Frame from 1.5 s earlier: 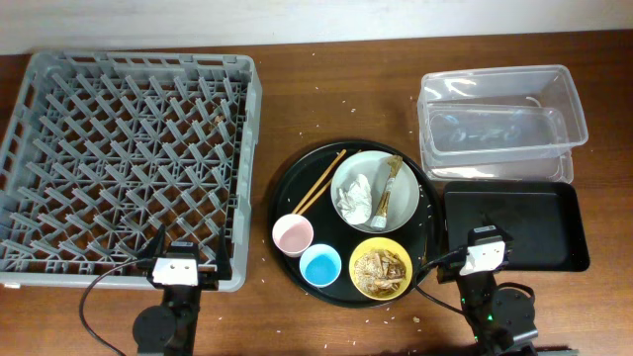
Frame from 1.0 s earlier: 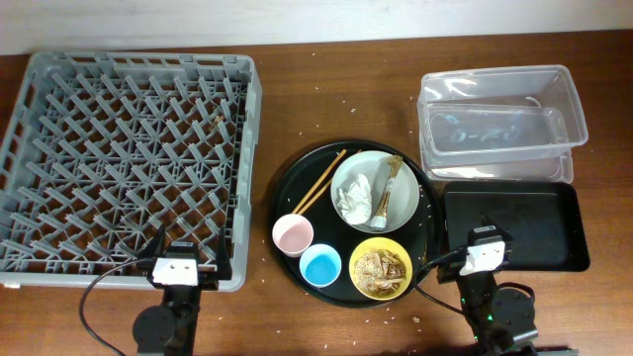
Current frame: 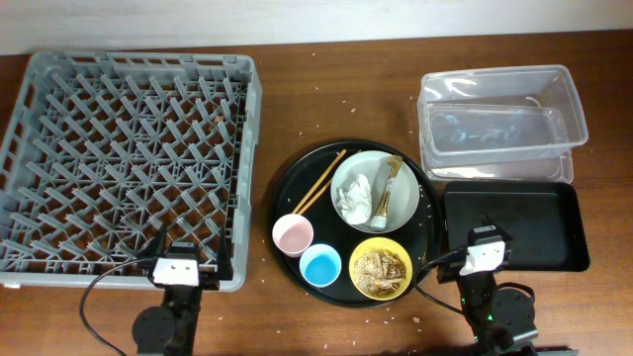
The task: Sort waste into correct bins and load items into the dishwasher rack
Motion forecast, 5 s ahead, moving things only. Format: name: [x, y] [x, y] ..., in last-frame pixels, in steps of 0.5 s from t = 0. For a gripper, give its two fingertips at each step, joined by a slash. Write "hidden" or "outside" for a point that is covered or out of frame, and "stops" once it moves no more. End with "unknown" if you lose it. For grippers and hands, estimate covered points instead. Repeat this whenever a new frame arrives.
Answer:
gold wrapper: [387, 192] [388, 192] [389, 193] hidden hidden hidden hidden [491, 106] stops
crumpled white napkin: [354, 199] [354, 199] [354, 199] [354, 199] [354, 199] [392, 177] [456, 141] [472, 131] stops
yellow bowl: [381, 268] [381, 268] [381, 268] [381, 268] [381, 268] [381, 268] [381, 268] [381, 268] [381, 268] hidden [466, 217]
food scraps: [381, 271] [381, 271] [381, 271] [381, 271] [381, 271] [381, 271] [381, 271] [381, 271] hidden hidden [477, 237]
robot's left gripper: [169, 225]/[223, 228] [168, 194]/[227, 206] [212, 143]/[258, 148] stops
robot's right gripper: [427, 223]/[478, 213] [427, 225]/[479, 208] [379, 187]/[422, 180] [389, 211]/[389, 211] [461, 117]/[491, 134] [341, 209]/[367, 210] [468, 100]/[484, 110] [372, 253]/[385, 251] [362, 293]/[369, 288] [396, 234]/[396, 234] [455, 206]/[455, 206]

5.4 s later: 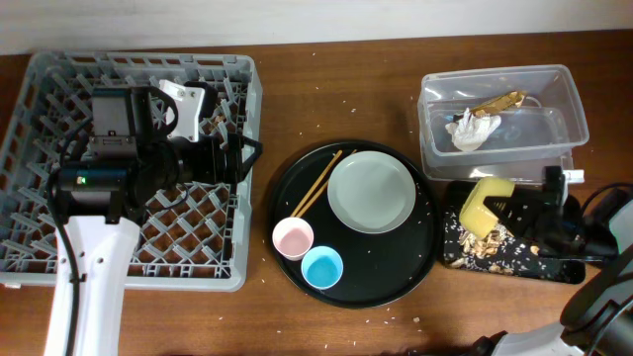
yellow bowl: [486, 207] [483, 197] [432, 222] [395, 249] [377, 266] stops
blue cup: [322, 267] [322, 267] [322, 267] [322, 267] [321, 268] [320, 253] [313, 174] [303, 154] [204, 155] [104, 202] [130, 208]
robot's left gripper: [215, 144]/[260, 148] [215, 144]/[260, 148] [215, 144]/[260, 148] [215, 144]/[260, 148] [214, 142]/[260, 147] [230, 132]/[270, 134] [310, 152]/[307, 162] [312, 153]/[308, 163] [282, 139]/[293, 138] [83, 208]/[107, 183] [110, 222]/[138, 193]
robot's right gripper: [485, 200]/[485, 200] [484, 189]/[484, 190] [460, 198]/[460, 198] [358, 273]/[364, 271] [326, 255]/[346, 247] [344, 257]/[344, 257] [320, 163]/[320, 163] [334, 148]/[334, 148] [373, 143]/[402, 130] [385, 185]/[428, 186] [388, 190]/[432, 191]

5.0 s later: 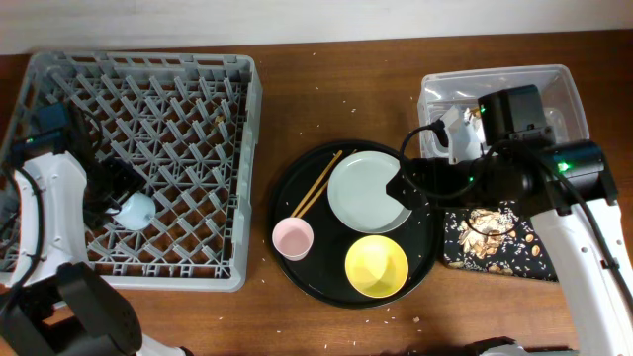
pink cup: [293, 238] [293, 238] [319, 211] [323, 184] [328, 159] [282, 164] [195, 186] [108, 209] hidden hidden hidden
robot's left gripper: [110, 222]/[138, 193] [162, 153]/[214, 136] [203, 135]/[247, 121] [323, 155]/[324, 154] [332, 158]/[333, 158] [298, 155]/[317, 153] [57, 199]/[77, 170] [58, 243]/[78, 200] [120, 133]/[178, 118] [131, 183]/[195, 175] [135, 208]/[199, 199]
robot's right gripper: [388, 190]/[432, 191] [313, 232]/[337, 223] [325, 218]/[325, 218] [336, 164]/[336, 164] [349, 137]/[350, 137] [370, 138]/[398, 120] [345, 200]/[384, 192] [341, 209]/[382, 199] [341, 175]/[383, 158] [376, 183]/[424, 158] [474, 229]/[539, 222]

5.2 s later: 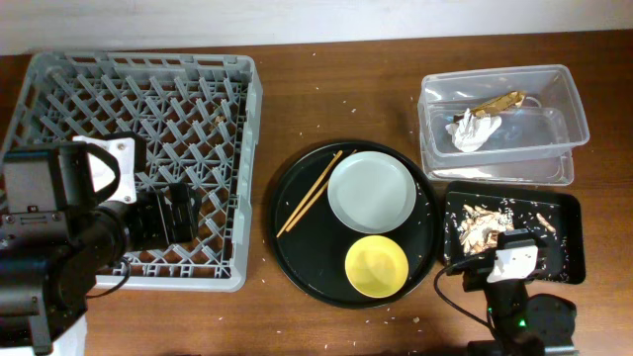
yellow bowl: [377, 266] [377, 266] [377, 266] [377, 266] [377, 266] [375, 265] [368, 267] [208, 150] [163, 118] [179, 133] [196, 148]
grey plate: [372, 192] [372, 192] [372, 192] [372, 192] [372, 192] [372, 192] [372, 192] [372, 192] [374, 196] [376, 202] [379, 208]
robot's left gripper: [135, 208]/[199, 199] [135, 208]/[199, 199] [135, 208]/[199, 199] [135, 208]/[199, 199] [257, 181]/[297, 184] [327, 245]/[349, 253] [340, 260]/[353, 266] [187, 134]/[187, 134] [138, 135]/[138, 135] [170, 155]/[181, 156] [322, 195]/[349, 199]
robot's right gripper: [453, 226]/[510, 217] [441, 218]/[494, 210] stops

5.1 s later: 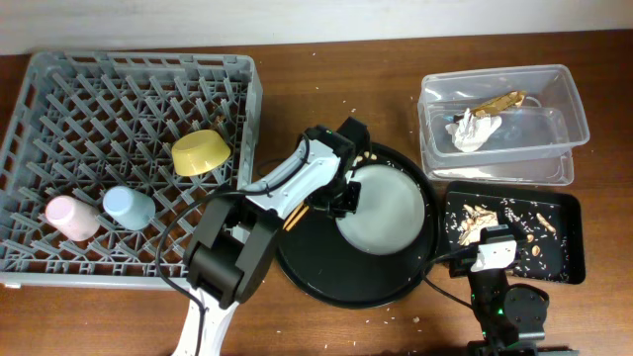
grey plate: [380, 210] [322, 201] [231, 164] [160, 133] [167, 132] [172, 132] stops
wooden chopstick: [321, 191] [318, 185] [318, 184] [318, 184] [318, 184] [317, 185] [292, 151] [250, 138] [230, 169] [229, 176] [229, 176]
wooden chopstick: [326, 192] [330, 185] [330, 184] [330, 184] [330, 184] [327, 185] [321, 188] [320, 189] [320, 189] [320, 189] [246, 158]
round black tray: [356, 223] [356, 223] [356, 223] [356, 223] [356, 223] [358, 218] [361, 208] stops
robot's left gripper: [332, 217]/[342, 218] [175, 112]/[175, 112] [63, 110]/[63, 110] [149, 140]/[193, 135] [297, 167]/[324, 177] [312, 187]/[317, 190] [319, 179]/[319, 179] [234, 144]/[234, 144] [251, 153]/[271, 153] [307, 204]/[316, 207] [241, 154]/[241, 154]

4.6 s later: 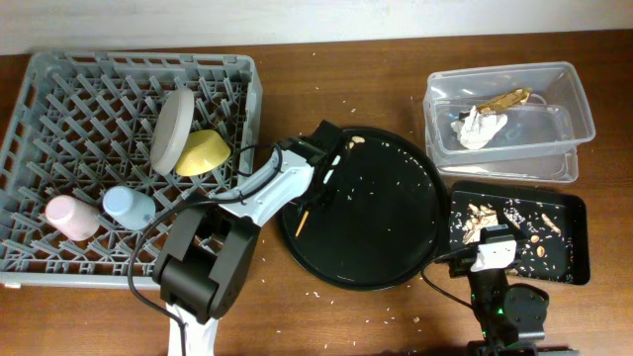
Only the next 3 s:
wooden chopstick: [320, 189] [228, 150] [228, 168] [228, 178] stops
robot's left gripper: [311, 206]/[311, 206] [227, 163]/[227, 163] [179, 169]/[240, 161] [113, 152]/[189, 149] [181, 219]/[234, 223] [183, 226]/[235, 230] [183, 226]/[235, 230]

